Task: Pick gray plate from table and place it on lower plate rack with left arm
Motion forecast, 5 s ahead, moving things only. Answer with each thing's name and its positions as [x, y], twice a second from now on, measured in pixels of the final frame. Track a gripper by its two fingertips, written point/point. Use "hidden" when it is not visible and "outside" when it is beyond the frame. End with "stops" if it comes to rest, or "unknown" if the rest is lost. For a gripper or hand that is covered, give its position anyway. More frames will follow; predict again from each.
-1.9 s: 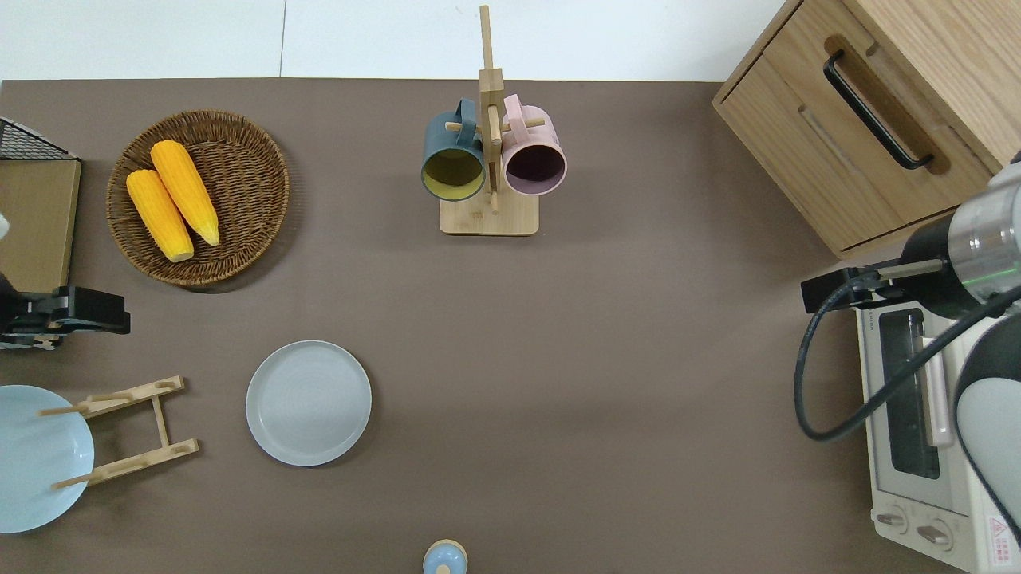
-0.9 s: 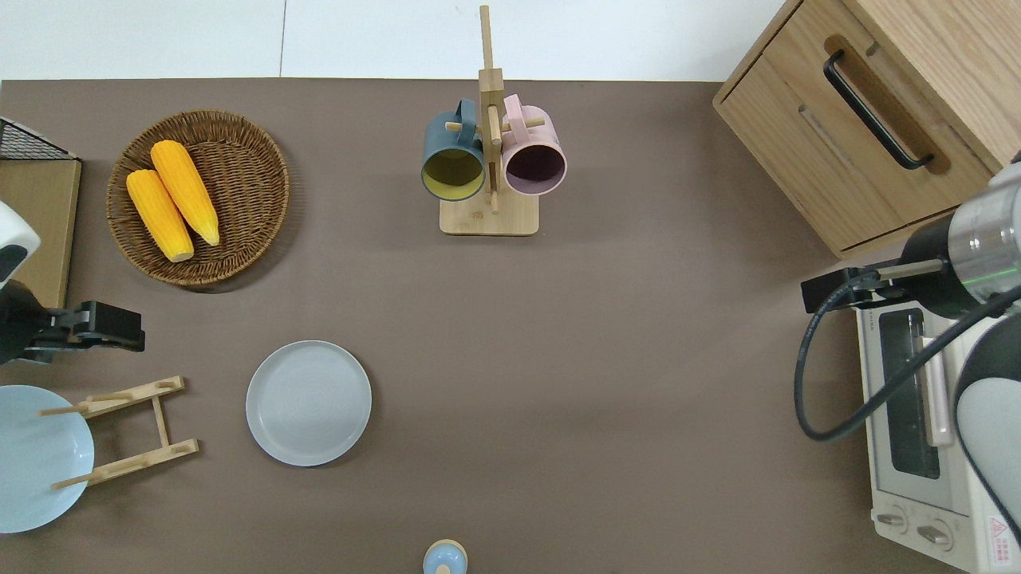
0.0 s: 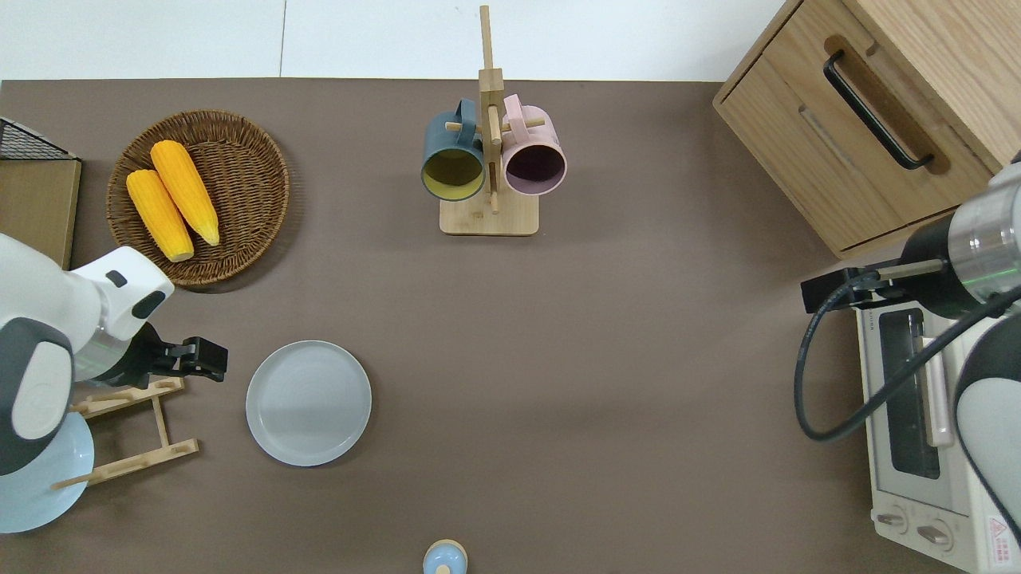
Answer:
gray plate: [308, 402] [308, 402] [308, 402] [308, 402] [308, 402] [306, 394] [303, 385] [287, 368] [192, 395] [140, 413] [95, 430]
left gripper: [223, 368]/[163, 384] [267, 382]/[217, 396] [281, 386]/[234, 400] [287, 388]/[241, 401] [294, 391]/[249, 402] [277, 384]/[247, 397] [261, 377]/[244, 391] [239, 354]/[223, 374] [167, 368]/[137, 390] [123, 379]/[89, 401] [85, 389]/[48, 410]

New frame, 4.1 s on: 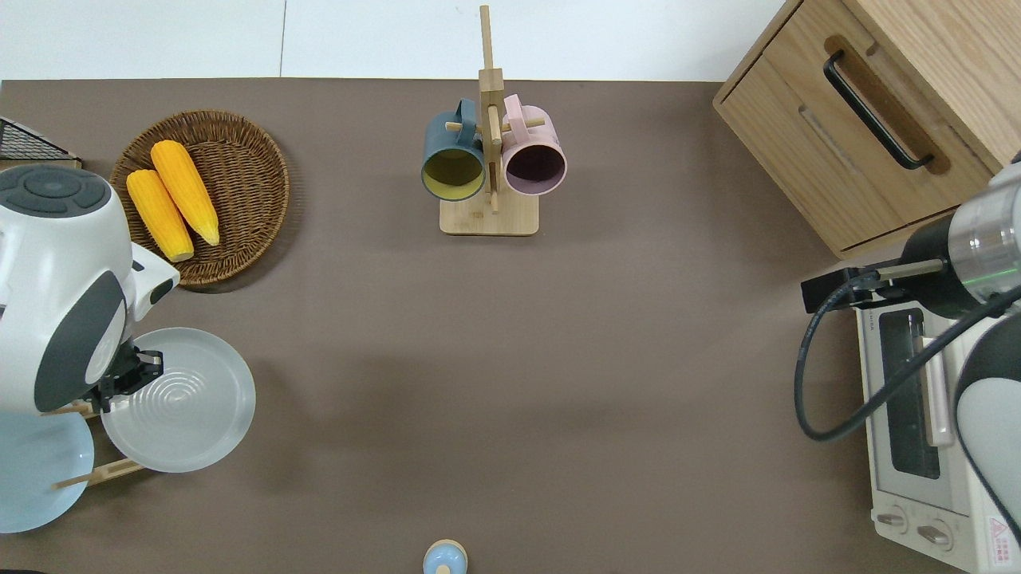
gray plate: [179, 399] [134, 415] [89, 432] [65, 439] [87, 425] [104, 414] [98, 414] [95, 414] [102, 419] [108, 425] [113, 429]
left gripper: [156, 370]/[124, 392] [118, 380]/[84, 402] [80, 390]/[43, 411] [52, 399]/[15, 419] [55, 400]/[27, 416] [63, 396]/[46, 407] [52, 397]/[34, 409] [48, 399]/[25, 410] [71, 402]/[21, 412] [95, 405]/[17, 413] [119, 402]/[21, 411]

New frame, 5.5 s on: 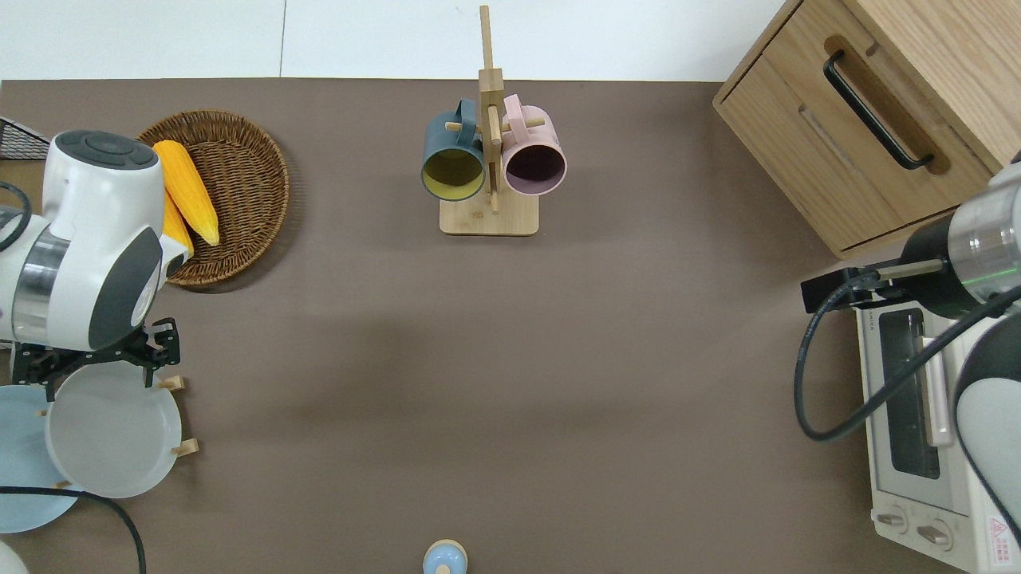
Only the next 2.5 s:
left gripper: [148, 384]/[49, 397] [187, 348]/[93, 367] [188, 308]/[99, 340] [179, 307]/[89, 335] [168, 317]/[75, 333] [169, 319]/[77, 336]

